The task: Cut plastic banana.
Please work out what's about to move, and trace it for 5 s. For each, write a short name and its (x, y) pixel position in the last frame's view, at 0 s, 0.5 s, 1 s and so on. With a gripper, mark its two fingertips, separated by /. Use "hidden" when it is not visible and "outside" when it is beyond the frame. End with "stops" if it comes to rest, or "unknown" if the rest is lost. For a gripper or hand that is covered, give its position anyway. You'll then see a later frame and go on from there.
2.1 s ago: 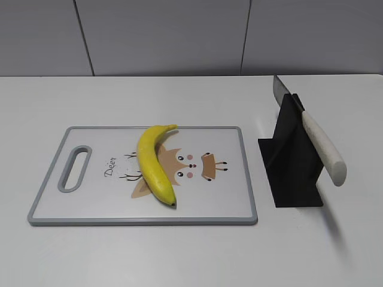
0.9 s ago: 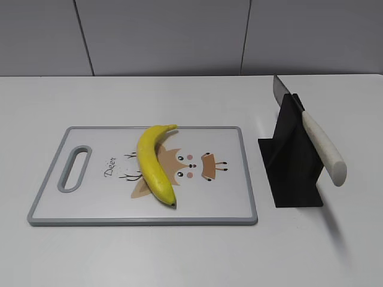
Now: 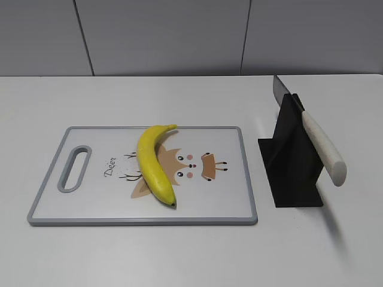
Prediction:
knife with white handle: (307, 126) (307, 126) (307, 126) (307, 126) (307, 126) (313, 104) (289, 73) (250, 56) (202, 73) (181, 93) (173, 86)
robot's left gripper: outside outside outside outside outside outside outside outside outside (66, 52)/(68, 86) (110, 80)/(110, 94)
robot's right gripper: outside outside (355, 126)/outside (303, 160)/(335, 156) (313, 167)/(327, 165) (317, 139)/(331, 138) (329, 79)/(341, 76) (285, 78)/(290, 72) (262, 94)/(262, 86) (243, 101)/(241, 93) (233, 98)/(232, 91)

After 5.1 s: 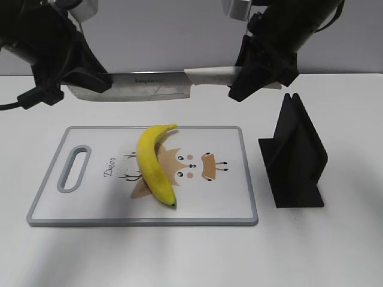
knife with white handle: (171, 84) (169, 103) (169, 113) (169, 122) (169, 132) (179, 115) (199, 85) (235, 41) (283, 33) (309, 67) (321, 87)
robot's left gripper: (108, 85)/(108, 89) (108, 111)/(108, 111) (114, 138)/(114, 138) (119, 150)/(119, 151) (118, 131)/(118, 131) (114, 103)/(114, 116) (93, 47)/(107, 78) outside/(30, 48) outside outside outside
robot's right gripper: (231, 97)/(230, 90) (227, 111)/(226, 104) (220, 140)/(219, 134) (223, 159)/(222, 153) (225, 141)/(225, 135) (230, 128)/(230, 122) (242, 109)/(243, 103) (263, 68)/(270, 64) (305, 47)/(317, 45) (318, 100)/(330, 99) (328, 125)/(341, 125)

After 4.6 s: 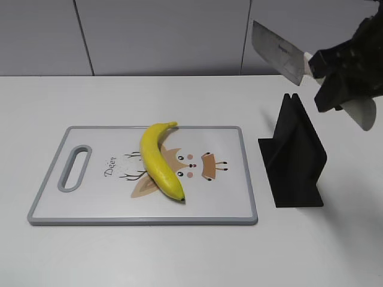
knife with white handle: (311, 73) (324, 90) (323, 99) (317, 106) (313, 113) (310, 121) (307, 126) stops
robot's right gripper: (320, 107)/(333, 107) (329, 124)/(343, 124) (326, 129)/(339, 129) (319, 135)/(332, 135) (312, 150)/(325, 151) (307, 156)/(328, 157) (299, 154)/(346, 155) (369, 141)/outside outside outside outside

